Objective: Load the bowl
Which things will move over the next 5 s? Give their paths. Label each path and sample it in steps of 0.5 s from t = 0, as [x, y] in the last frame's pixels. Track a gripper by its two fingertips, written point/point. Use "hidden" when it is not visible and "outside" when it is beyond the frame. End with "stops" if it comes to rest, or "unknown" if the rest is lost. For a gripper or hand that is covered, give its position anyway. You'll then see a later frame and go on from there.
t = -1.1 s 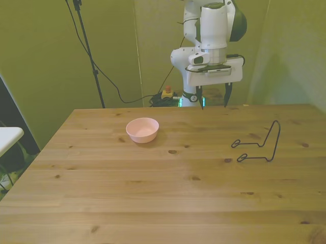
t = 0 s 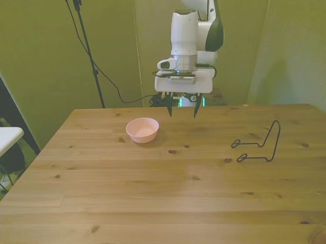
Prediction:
pink bowl: [143, 130] [143, 130] [143, 130] [143, 130] [144, 130] [152, 131] [173, 132] [201, 127] [227, 121] [244, 120] [253, 125]
gripper: [172, 114]/[193, 116] [155, 116]/[175, 120] [150, 126]/[169, 131] [151, 133]/[170, 137] [155, 135]/[165, 137] [160, 136]/[163, 136] [188, 130]/[188, 130] [218, 125]/[218, 125] [246, 109]/[246, 109] [258, 111]/[258, 111] [266, 113]/[266, 113]

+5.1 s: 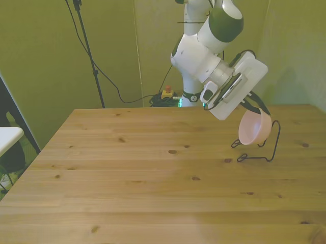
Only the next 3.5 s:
pink bowl: [255, 126] [257, 130] [258, 132] [259, 135] [261, 137] [262, 136] [260, 137] [259, 139]
gripper: [267, 114]/[267, 114] [269, 117]/[269, 117] [269, 119]/[269, 119] [269, 123]/[269, 123] [272, 124]/[272, 124] [274, 125]/[274, 125] [270, 124]/[270, 124] [270, 128]/[270, 128]

